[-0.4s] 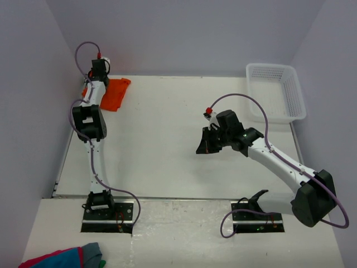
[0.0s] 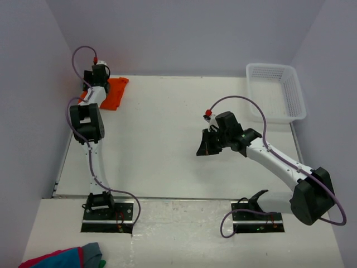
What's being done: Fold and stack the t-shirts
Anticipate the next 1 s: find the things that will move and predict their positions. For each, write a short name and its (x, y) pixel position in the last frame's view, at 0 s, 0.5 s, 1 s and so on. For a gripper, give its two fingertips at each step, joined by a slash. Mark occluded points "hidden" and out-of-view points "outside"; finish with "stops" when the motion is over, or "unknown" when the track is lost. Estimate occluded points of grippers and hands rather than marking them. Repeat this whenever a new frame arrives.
robot's left gripper: (84, 87)/(97, 88) (84, 58)/(100, 56) (123, 85)/(123, 85)
robot's right gripper: (197, 154)/(197, 154) (197, 156)/(197, 156) (204, 152)/(204, 152)

